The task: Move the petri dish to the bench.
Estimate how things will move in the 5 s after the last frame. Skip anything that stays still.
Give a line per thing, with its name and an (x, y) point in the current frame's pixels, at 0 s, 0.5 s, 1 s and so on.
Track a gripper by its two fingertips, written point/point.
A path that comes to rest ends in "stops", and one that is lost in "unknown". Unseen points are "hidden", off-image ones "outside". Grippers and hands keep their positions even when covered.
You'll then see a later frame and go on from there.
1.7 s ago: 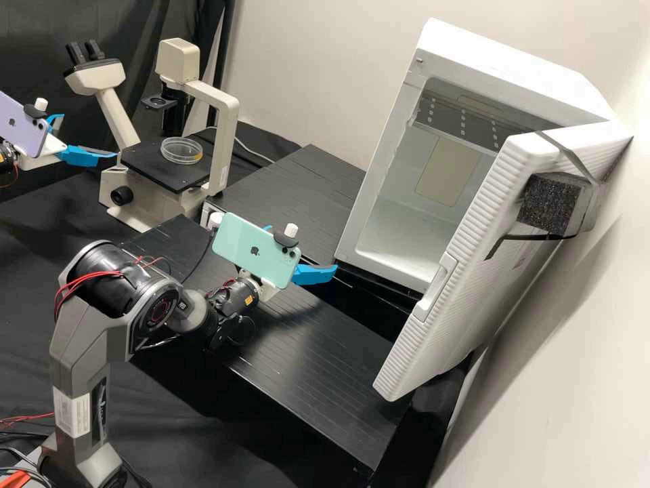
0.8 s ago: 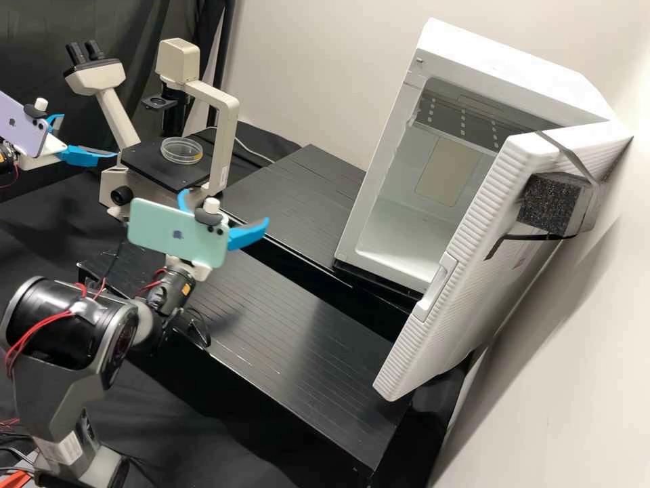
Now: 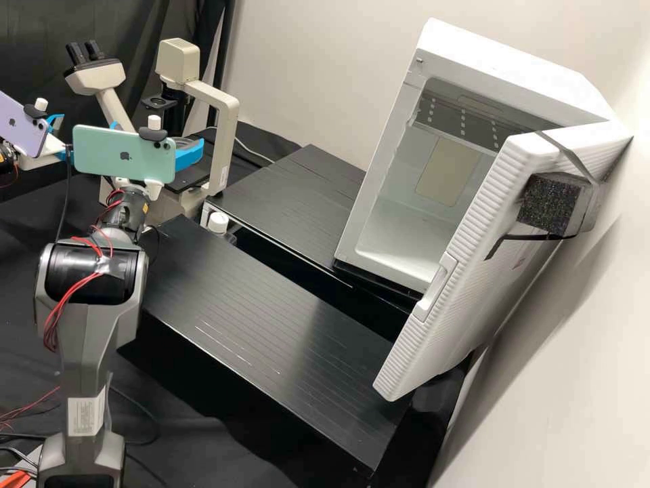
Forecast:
robot's right gripper: (204, 145)/(108, 127) (196, 141)/(109, 129) (198, 154)/(116, 134) (201, 165)/(123, 139) (201, 163)/(125, 141) (206, 166)/(133, 146) (209, 171)/(138, 152) (195, 166)/(156, 157) (194, 166)/(154, 158) stops

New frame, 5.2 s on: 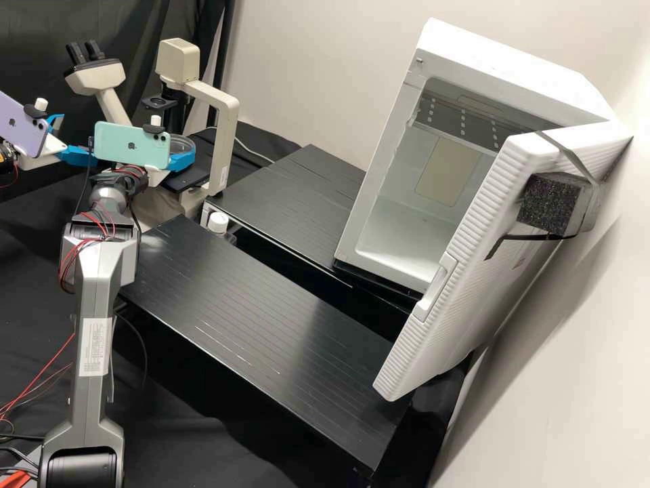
clear petri dish: (176, 148) (181, 159) (179, 163) (182, 167) (186, 171) (196, 187) (229, 245) (257, 281) (276, 291) stops
robot's right gripper: (191, 169)/(151, 160) (198, 164)/(156, 153) (197, 162)/(154, 151) (207, 153)/(163, 141) (205, 158)/(158, 148) (213, 196)/(164, 184) (251, 260)/(206, 240) (275, 292)/(233, 268) (291, 305)/(251, 277) (297, 317)/(224, 267) (293, 315)/(219, 266)

